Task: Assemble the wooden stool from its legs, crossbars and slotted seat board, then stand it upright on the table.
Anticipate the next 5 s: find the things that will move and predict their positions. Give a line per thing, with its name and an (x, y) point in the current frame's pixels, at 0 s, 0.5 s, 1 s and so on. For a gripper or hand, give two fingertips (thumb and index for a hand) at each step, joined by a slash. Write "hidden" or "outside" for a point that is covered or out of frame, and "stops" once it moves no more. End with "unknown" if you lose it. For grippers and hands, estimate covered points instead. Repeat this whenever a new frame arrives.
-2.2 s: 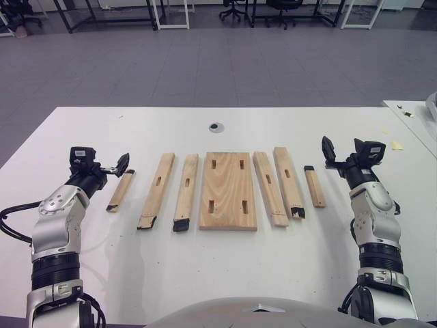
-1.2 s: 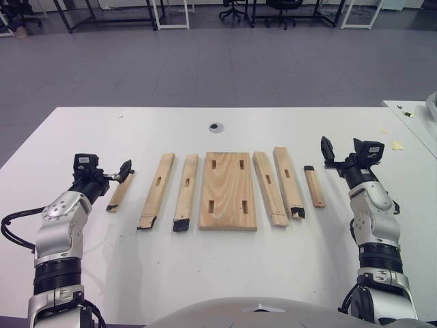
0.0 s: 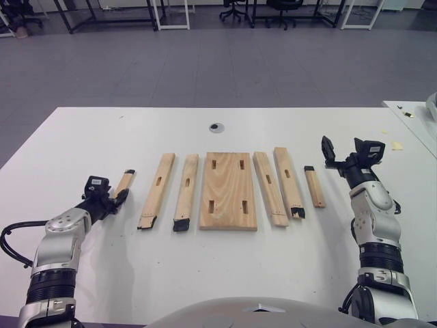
short wooden crossbar: (121, 191) (122, 182) (219, 100) (241, 96) (270, 105) (285, 164) (282, 163) (280, 165) (281, 165) (282, 164) (283, 148)
plain wooden leg: (270, 189) (270, 189) (270, 189) (270, 189) (270, 189) (270, 189) (273, 187) (275, 188) (277, 187) (277, 187) (275, 169)
dark smartphone: hidden hidden hidden hidden hidden hidden hidden (49, 53) (99, 73) (257, 69) (353, 67)
left gripper: (104, 186)/(128, 189) (116, 180)/(128, 182) (211, 98)/(222, 107) (234, 92)/(245, 102) (222, 110)/(235, 124) (178, 105)/(195, 114) (179, 105)/(196, 115) (183, 109)/(201, 119) (185, 112)/(202, 122) (187, 113)/(204, 124) (199, 120)/(212, 127)
right gripper: (324, 135)/(355, 137) (316, 137)/(347, 137) (247, 70)/(258, 73) (244, 64)/(255, 66) (276, 83)/(287, 83) (288, 146)/(298, 147) (282, 146)/(291, 146) (277, 149)/(285, 149) (271, 164)/(285, 161) (266, 183)/(287, 176) (266, 175)/(286, 166)
human hand on the left: outside outside outside outside outside outside outside (47, 57)/(44, 66) (98, 71)/(94, 80) (259, 66)/(255, 77) (349, 62)/(347, 76)

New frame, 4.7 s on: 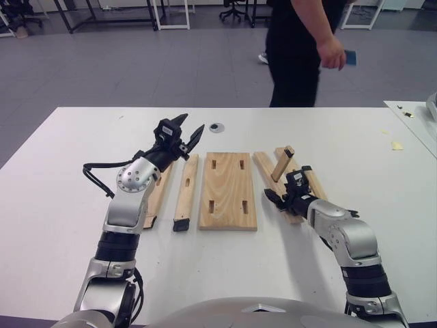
short wooden crossbar: (283, 164) (284, 137) (278, 121) (262, 122) (246, 123) (234, 137) (222, 155) (210, 172) (224, 177) (233, 178) (236, 178)
plain wooden leg: (277, 187) (274, 157) (265, 139) (248, 137) (230, 136) (212, 146) (193, 160) (175, 174) (187, 175) (197, 173) (198, 172)
dark smartphone: (341, 58) (360, 73) (372, 80) (371, 76) (370, 71) (367, 72) (365, 73) stops
left gripper: (188, 113)/(205, 124) (207, 125)/(217, 128) (214, 128)/(221, 126) (206, 117)/(213, 115) (197, 107)/(205, 104) (181, 118)/(192, 115) (163, 135)/(177, 130) (145, 152)/(162, 146) (165, 154)/(181, 150) (180, 154)/(196, 150) (169, 139)/(200, 138)
right gripper: (264, 189)/(287, 182) (267, 165)/(286, 156) (264, 152)/(281, 141) (252, 155)/(270, 140) (240, 159)/(258, 140) (249, 163)/(270, 144) (263, 166)/(287, 149) (278, 169)/(304, 154) (271, 167)/(294, 147) (266, 165)/(287, 145) (265, 166)/(288, 147)
human hand on the left: (345, 57)/(340, 70) (351, 66)/(352, 80) (355, 69)/(358, 85) (354, 66)/(357, 81) (353, 62)/(357, 77) (350, 62)/(354, 77) (348, 64)/(352, 78) stops
human hand on the right: outside outside outside outside (432, 66)/(434, 69) (429, 66)/(431, 70) (426, 66)/(426, 71) (423, 66)/(422, 72) stops

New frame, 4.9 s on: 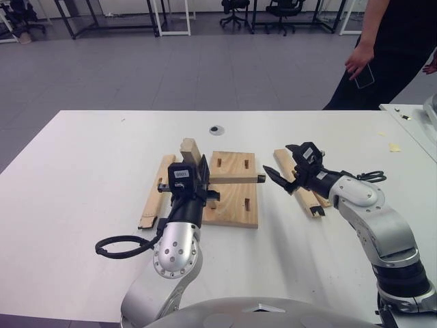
wooden leg with black taped end: hidden (186, 193) (186, 193) (186, 193) (175, 143) (202, 55) (248, 36) (273, 82) (299, 127) (306, 166) (300, 174)
left gripper: (178, 156)/(204, 154) (136, 70)/(183, 72) (154, 171)/(192, 176) (164, 194)/(189, 197) (158, 163)/(177, 166) (173, 81)/(196, 91) (195, 58)/(220, 75) (182, 95)/(207, 111) (169, 131)/(194, 148) (173, 178)/(194, 195) (186, 191)/(206, 210)
right gripper: (263, 165)/(285, 146) (274, 169)/(299, 154) (281, 171)/(307, 158) (279, 173)/(304, 160) (307, 125)/(332, 117) (317, 38)/(340, 37) (304, 16)/(322, 17) (315, 58)/(331, 59) (326, 99)/(340, 101) (325, 136)/(337, 138) (318, 144)/(329, 146)

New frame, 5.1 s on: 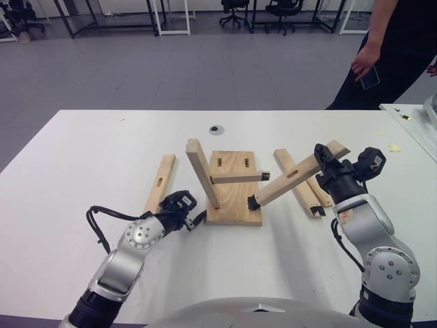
slotted wooden seat board: (234, 188) (240, 183) (243, 184) (248, 179) (250, 172) (249, 172) (249, 172) (249, 170) (246, 221) (244, 222) (252, 209)
short wooden crossbar: (240, 178) (252, 171) (257, 173) (259, 169) (257, 161) (259, 163) (259, 163) (256, 162) (208, 191) (205, 191) (223, 164)
plain wooden leg: (203, 172) (218, 170) (223, 173) (225, 163) (224, 154) (226, 155) (226, 155) (222, 152) (207, 161) (206, 161) (235, 142)
wooden leg with black taped end: (299, 174) (297, 160) (292, 163) (296, 161) (292, 153) (295, 157) (296, 157) (292, 159) (197, 222) (194, 222) (203, 180)
left gripper: (188, 191)/(208, 210) (203, 182)/(223, 200) (206, 176)/(225, 195) (201, 157)/(223, 174) (195, 150)/(223, 163) (188, 136)/(212, 153) (217, 55)/(251, 70) (218, 34)/(255, 49) (92, 104)/(126, 114) (183, 219)/(187, 256) (193, 181)/(199, 209)
right gripper: (317, 144)/(328, 146) (305, 127)/(317, 130) (292, 133)/(307, 135) (274, 154)/(306, 148) (274, 148)/(300, 143) (279, 171)/(300, 162) (321, 70)/(343, 62) (320, 51)/(339, 47) (219, 178)/(227, 153) (266, 186)/(274, 169) (267, 173)/(275, 157)

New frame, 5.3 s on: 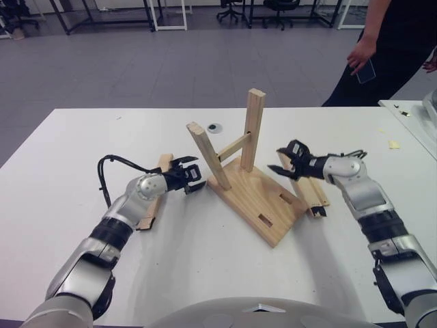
slotted wooden seat board: (257, 201) (253, 205) (247, 201) stops
short wooden crossbar: (234, 148) (239, 147) (242, 142) stops
plain wooden leg: (253, 130) (266, 135) (271, 135) stops
wooden leg with black taped end: (209, 155) (210, 147) (212, 138) stops
short wooden crossbar: (315, 187) (317, 187) (316, 186) (311, 185) (308, 141) (290, 72) (261, 75) (239, 95) (216, 116) (185, 140) (142, 169)
left gripper: (199, 159)/(207, 182) (209, 170)/(219, 194) (194, 154)/(210, 173) (178, 146)/(200, 162) (191, 102)/(212, 112) (232, 57)/(244, 60) (238, 71)/(244, 75) (217, 75)/(223, 77) (196, 80)/(202, 79) (167, 102)/(173, 99) (127, 150)/(132, 147)
right gripper: (267, 165)/(276, 150) (284, 190)/(290, 174) (314, 171)/(332, 163) (307, 190)/(320, 185) (305, 146)/(319, 145) (287, 85)/(307, 83) (267, 93)/(287, 87) (265, 114)/(281, 105) (264, 135)/(274, 124) (269, 152)/(277, 142) (283, 163)/(294, 159)

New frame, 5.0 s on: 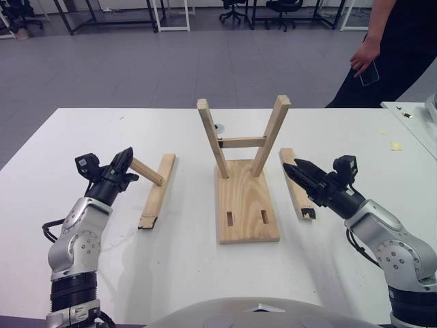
wooden leg with black edged end: (156, 191) (154, 192) (152, 191) (150, 191) (150, 191) (186, 118) (227, 40) (254, 50) (262, 58) (281, 103) (303, 157)
short wooden crossbar: (142, 169) (140, 169) (140, 168) (139, 167) (139, 167) (164, 92) (193, 11) (222, 21) (235, 32) (251, 87) (269, 154)
dark smartphone: (369, 72) (367, 73) (361, 74) (355, 75) (363, 77) hidden hidden hidden hidden hidden (365, 74)
left gripper: (127, 150)/(132, 147) (126, 150)/(131, 147) (122, 155)/(139, 154) (119, 161)/(146, 161) (129, 189)/(154, 191) (162, 129)/(187, 138) (198, 60)/(223, 74) (221, 68)/(244, 84) (228, 73)/(249, 92) (198, 93)/(222, 108) (160, 116)/(189, 125)
right gripper: (283, 163)/(294, 159) (283, 165)/(294, 160) (281, 167)/(293, 162) (279, 169)/(292, 164) (276, 171)/(288, 165) (275, 89)/(291, 86) (276, 0)/(296, 0) (290, 0)/(311, 0) (297, 0)/(316, 0) (307, 51)/(324, 52) (319, 116)/(333, 118)
human hand on the left: (351, 61)/(354, 77) (350, 63)/(354, 79) (345, 63)/(348, 79) (341, 64)/(343, 79) (346, 65)/(350, 82) outside outside outside outside outside (348, 64)/(352, 79)

